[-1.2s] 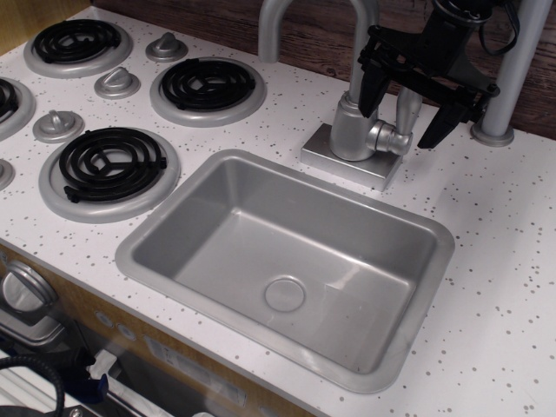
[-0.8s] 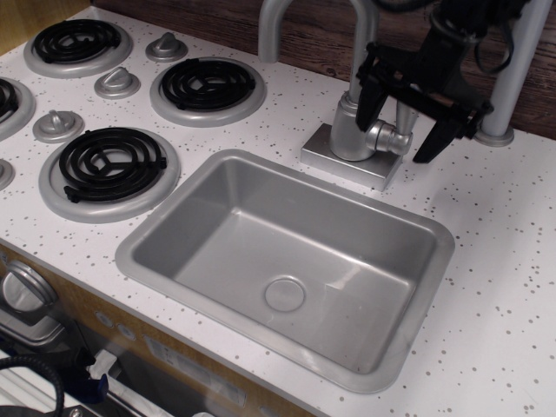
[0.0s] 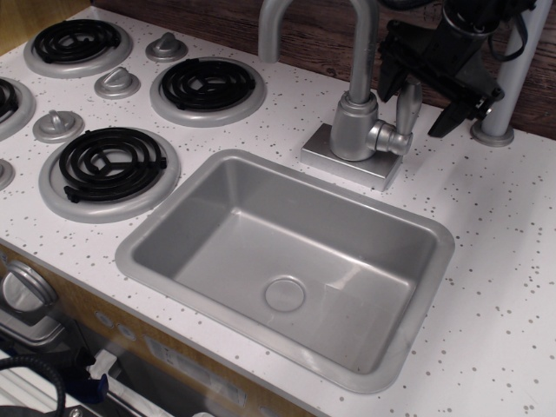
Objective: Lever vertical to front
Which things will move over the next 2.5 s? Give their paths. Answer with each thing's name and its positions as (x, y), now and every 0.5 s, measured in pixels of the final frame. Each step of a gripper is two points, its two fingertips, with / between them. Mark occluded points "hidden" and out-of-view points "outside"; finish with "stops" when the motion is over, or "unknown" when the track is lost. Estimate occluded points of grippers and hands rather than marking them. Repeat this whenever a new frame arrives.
silver faucet lever: (405, 120) (405, 120) (404, 123) (398, 132) (391, 152) (387, 166)
black robot gripper: (383, 100)/(434, 135) (392, 94)/(433, 123) (395, 95)/(427, 117) (387, 113)/(413, 128) (375, 149)/(397, 159) (371, 166)/(385, 174)

